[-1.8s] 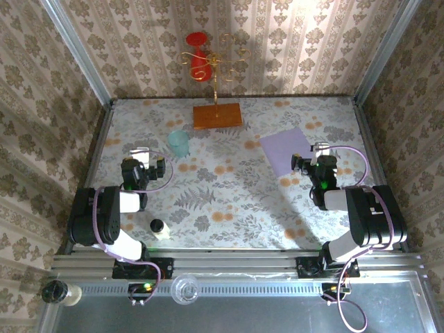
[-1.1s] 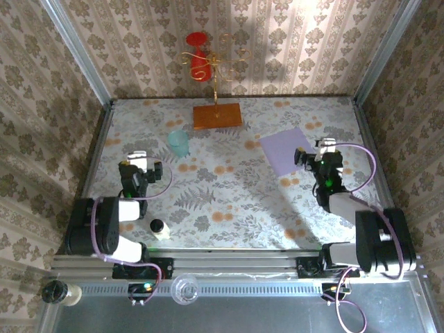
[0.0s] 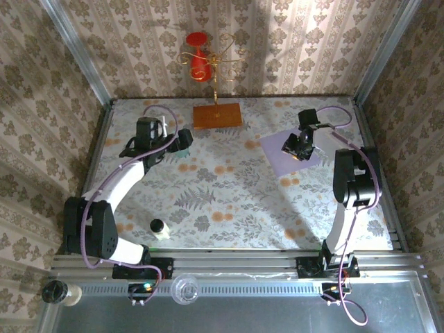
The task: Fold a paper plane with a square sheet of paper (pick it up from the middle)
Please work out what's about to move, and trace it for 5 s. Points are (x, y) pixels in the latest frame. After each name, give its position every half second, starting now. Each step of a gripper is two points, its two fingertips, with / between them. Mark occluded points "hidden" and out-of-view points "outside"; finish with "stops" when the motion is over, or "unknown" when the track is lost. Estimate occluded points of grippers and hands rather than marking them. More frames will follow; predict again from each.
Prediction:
purple square sheet of paper: (289, 151) (274, 160) (259, 169) (248, 176) (245, 177) (241, 179) (235, 182) stops
robot's left gripper: (168, 141)/(189, 136) (179, 146)/(200, 141) (187, 146)/(206, 142) (215, 156)/(232, 154) (232, 170)/(239, 169) (224, 180)/(232, 179) (213, 190)/(225, 188) (220, 173)/(242, 178) (225, 175)/(245, 182) stops
robot's right gripper: (286, 151)/(294, 155) (276, 158)/(284, 160) (252, 177)/(260, 178) (252, 171)/(258, 172) (263, 171)/(269, 175) (256, 165)/(264, 170) (242, 170)/(251, 173) (265, 149)/(284, 158) (280, 157)/(299, 168) stops

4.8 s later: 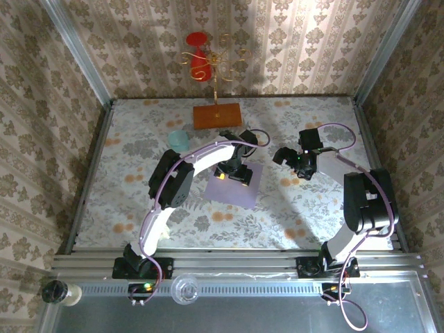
purple square sheet of paper: (234, 182) (234, 182) (234, 182) (228, 172) (245, 171) (241, 177) (237, 182) stops
robot's left gripper: (224, 178)/(243, 184) (224, 178)/(242, 183) (225, 178)/(240, 182) (226, 170)/(231, 169) (240, 170)/(243, 169) (232, 180)/(235, 179) (230, 181)/(233, 180) (230, 181)/(232, 180) (222, 178)/(233, 176) (222, 185)/(231, 183) (221, 185)/(227, 184)
robot's right gripper: (279, 160)/(298, 171) (279, 160)/(298, 171) (279, 160)/(298, 171) (276, 156)/(294, 168) (272, 152)/(287, 164) (264, 161)/(272, 167) (245, 181)/(247, 182) (243, 182)/(244, 183) (243, 182)/(245, 183) (243, 182)/(246, 183) (251, 172)/(255, 174)

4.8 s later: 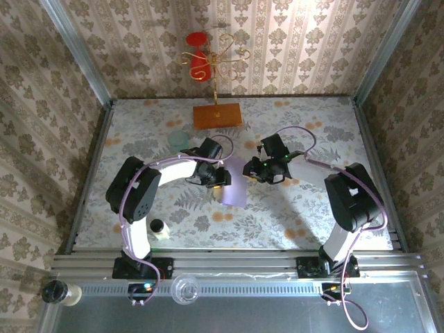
robot's left gripper: (221, 185)/(228, 184) (221, 185)/(227, 184) (222, 185)/(228, 185) (222, 185)/(228, 185) (222, 185)/(228, 186) (222, 185)/(228, 186) (222, 185)/(228, 186) (222, 184)/(229, 184) (227, 166)/(232, 165) (235, 180)/(236, 180) (233, 185)/(233, 185)
robot's right gripper: (245, 173)/(249, 175) (253, 172)/(257, 174) (259, 168)/(263, 170) (259, 167)/(264, 170) (256, 170)/(260, 172) (244, 177)/(246, 178) (241, 182)/(242, 183) stops

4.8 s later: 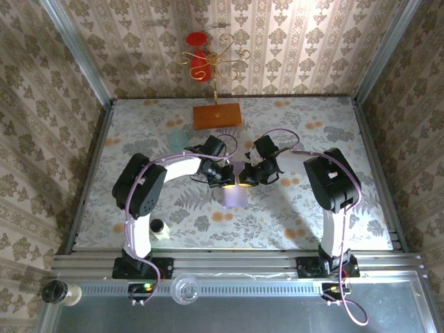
robot's left gripper: (234, 185)/(234, 185) (227, 185)/(227, 185) (216, 182)/(216, 182) (235, 181)/(236, 181) (219, 179)/(219, 179) (230, 173)/(230, 173) (222, 173)/(222, 173) (230, 170)/(230, 169) (223, 168)/(224, 168) (217, 163)/(217, 163) (223, 161)/(223, 161)

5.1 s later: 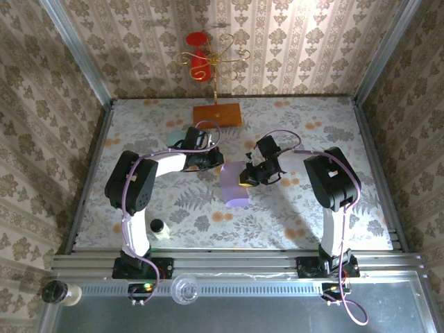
robot's left gripper: (223, 161)/(224, 161) (221, 156)/(222, 156) (228, 168)/(228, 168) (219, 160)/(219, 159) (224, 159)/(224, 159) (232, 183)/(232, 183) (227, 188)/(228, 188) (219, 186)/(219, 186) (231, 193)/(231, 193) (218, 193)/(218, 193) (228, 196)/(229, 196)

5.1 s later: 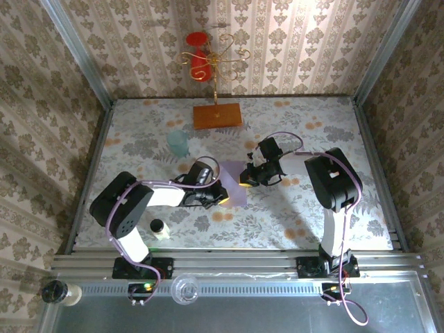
robot's left gripper: (228, 197)/(228, 197) (222, 207)/(222, 206) (216, 182)/(219, 180) (224, 169)/(228, 168) (229, 176)/(232, 174) (227, 180)/(230, 179) (227, 179)/(229, 178) (228, 178)/(231, 177) (225, 182)/(227, 180) stops
robot's right gripper: (242, 185)/(243, 185) (242, 185)/(242, 185) (239, 182)/(243, 183) (242, 167)/(251, 170) (250, 178)/(258, 182) (250, 184)/(258, 188) (249, 199)/(254, 201) (249, 198)/(254, 201) (248, 198)/(254, 201) (247, 199)/(253, 202) (246, 197)/(251, 199)

